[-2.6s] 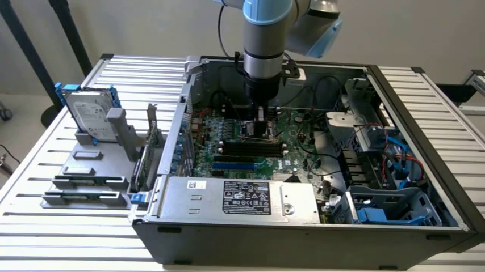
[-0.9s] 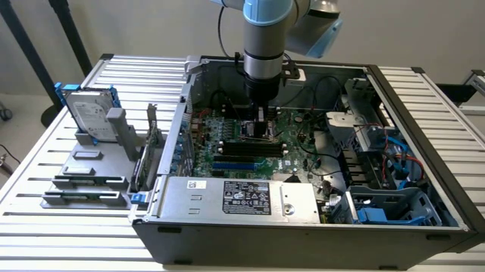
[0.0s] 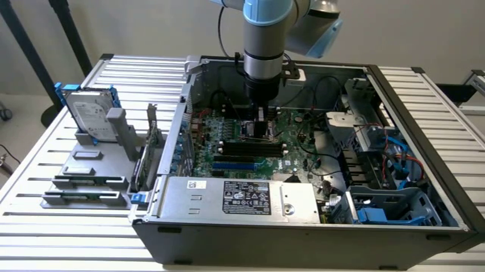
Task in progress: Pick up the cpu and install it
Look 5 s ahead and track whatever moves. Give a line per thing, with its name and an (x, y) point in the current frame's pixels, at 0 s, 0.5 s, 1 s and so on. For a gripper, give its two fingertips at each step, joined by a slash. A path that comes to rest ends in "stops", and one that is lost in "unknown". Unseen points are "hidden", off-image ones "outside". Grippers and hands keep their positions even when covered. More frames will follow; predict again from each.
gripper: (258, 140)/(257, 125) (258, 140)/(257, 125) (259, 138)/(258, 123) (258, 137)/(257, 122) (256, 135)/(255, 121) (250, 133)/(250, 125) (243, 129)/(243, 129) stops

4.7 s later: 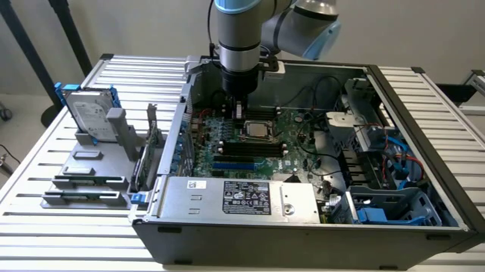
gripper: (240, 129)/(240, 128) (240, 129)/(240, 128) (241, 127)/(241, 127) (247, 124)/(247, 123) (256, 121)/(256, 120) (266, 117)/(266, 117) (276, 114)/(276, 114) (286, 113)/(286, 113) (295, 113)/(295, 113) (301, 114)/(301, 114) (300, 117)/(300, 117)

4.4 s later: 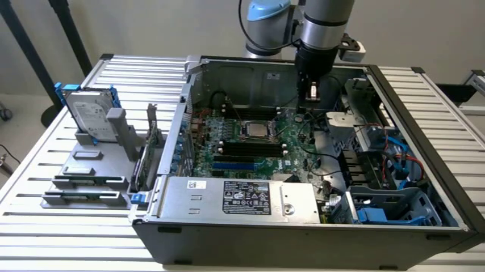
metal CPU socket retention frame: (280, 123) (280, 123) (280, 123) (280, 123) (278, 122) (276, 121) (274, 120) (271, 120) (269, 120) (266, 121) (263, 122)
gripper: (301, 114)/(301, 113) (300, 116)/(300, 116) (298, 119)/(298, 119) (294, 120)/(294, 120) (289, 121)/(289, 121) (286, 122)/(286, 122) (283, 122)/(283, 122) (279, 123)/(279, 122) (275, 124)/(275, 124) (271, 125)/(271, 125) (266, 125)/(266, 125)

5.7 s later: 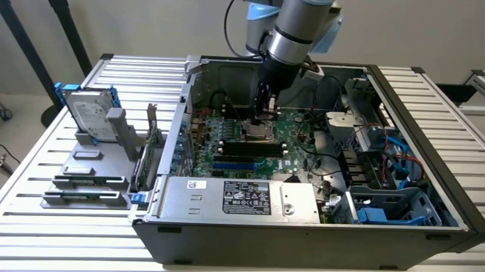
gripper: (255, 125)/(255, 125) (246, 125)/(246, 124) (244, 124)/(244, 124) (244, 124)/(244, 124) (244, 125)/(244, 125) (244, 127)/(244, 126) stops

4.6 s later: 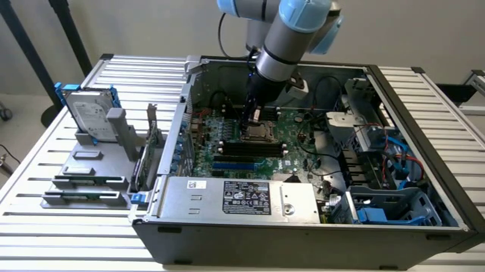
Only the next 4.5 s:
gripper: (243, 130)/(243, 130) (242, 130)/(242, 130) (242, 128)/(242, 128) (240, 127)/(240, 127) (235, 127)/(235, 126) (230, 126)/(230, 125) (226, 124)/(226, 123) (223, 121)/(223, 121) (221, 118)/(221, 118) (220, 117)/(220, 117)

